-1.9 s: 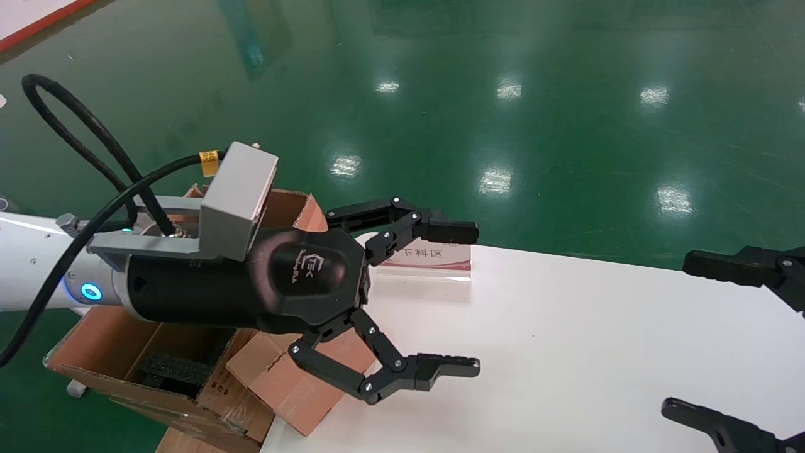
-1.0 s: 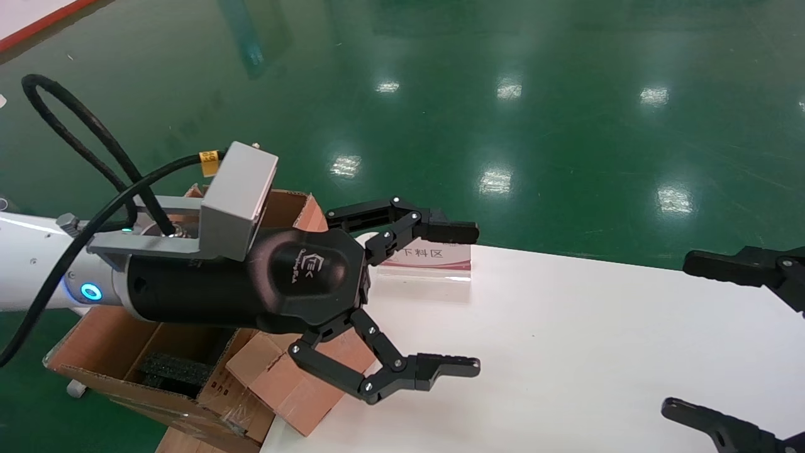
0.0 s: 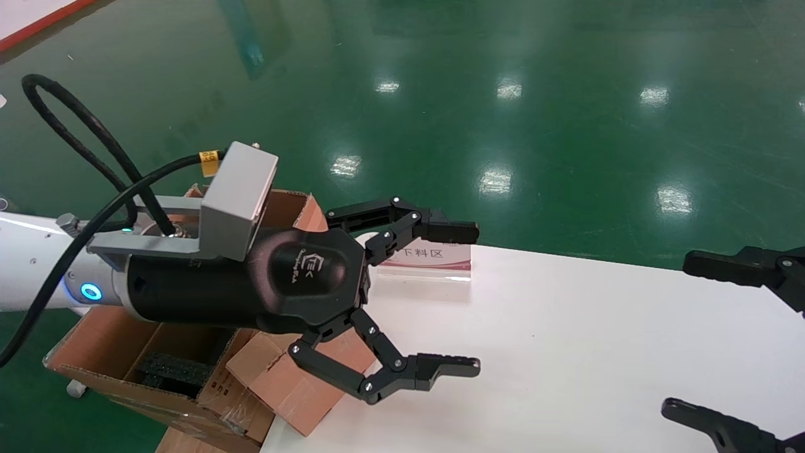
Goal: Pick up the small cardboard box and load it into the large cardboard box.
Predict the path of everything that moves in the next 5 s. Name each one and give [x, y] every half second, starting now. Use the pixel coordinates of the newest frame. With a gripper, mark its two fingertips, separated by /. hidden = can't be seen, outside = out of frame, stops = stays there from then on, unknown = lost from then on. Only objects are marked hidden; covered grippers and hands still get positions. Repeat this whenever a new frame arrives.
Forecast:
small cardboard box: [304, 356] [304, 356] [304, 356] [304, 356] [304, 356] [304, 356] [305, 356] [306, 356] [308, 357] [320, 339] [341, 255]
robot's left gripper: [468, 375]/[472, 264] [420, 355]/[432, 273] [374, 337]/[386, 272] [345, 328]/[350, 270] [314, 338]/[316, 282] [295, 359]/[295, 304] [295, 372]/[296, 317] [296, 372]/[297, 318] [298, 368]/[298, 324] [303, 354]/[303, 333] [332, 203]/[330, 193]
robot's right gripper: [671, 413]/[685, 261] [671, 413]/[685, 261] [671, 413]/[685, 261] [671, 413]/[685, 261] [671, 413]/[685, 261] [671, 413]/[685, 261] [671, 413]/[685, 261] [671, 411]/[685, 261] [661, 395]/[674, 269] [650, 373]/[661, 281] [658, 389]/[671, 271]

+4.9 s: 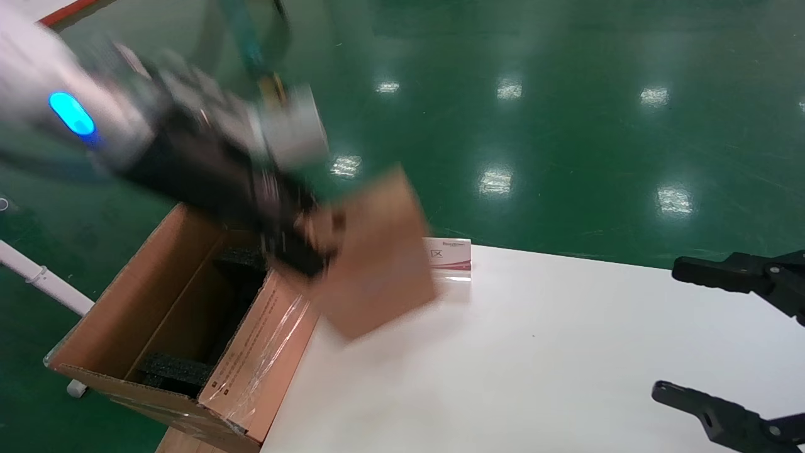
small cardboard box: [357, 255] [277, 251] [196, 247] [137, 253] [151, 269] [127, 268] [133, 272] [140, 275] [147, 278] [156, 280] [165, 282]
robot's left gripper: [336, 248]/[334, 238] [236, 122]/[232, 114] [148, 187]/[145, 181] [144, 231]/[140, 227] [149, 248]/[144, 244] [133, 252]/[127, 248] [129, 268]/[124, 264] [139, 265]/[133, 261] [151, 259]/[144, 256] [153, 259]/[147, 255] [156, 262]/[150, 259]
robot's right gripper: [655, 384]/[668, 274] [668, 407]/[682, 263] [672, 412]/[686, 260] stops

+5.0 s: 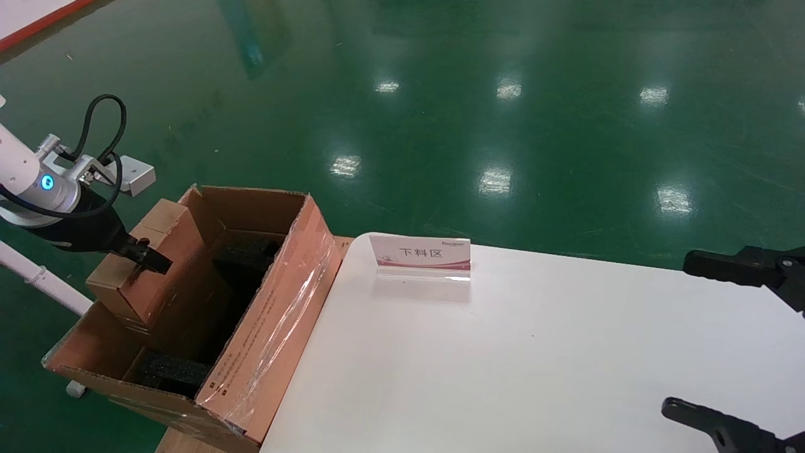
small cardboard box: [165, 282] [163, 287] [161, 292] [171, 302] [220, 338] stops
robot's left gripper: [156, 262]/[150, 259] [153, 275]/[147, 272] [154, 277]/[147, 274] [157, 280]/[140, 272] [191, 270]/[162, 251] [269, 266]/[244, 231] [317, 282]/[297, 240] [384, 311]/[371, 259] [445, 345]/[440, 276] [481, 368]/[482, 274] [469, 369]/[472, 253]

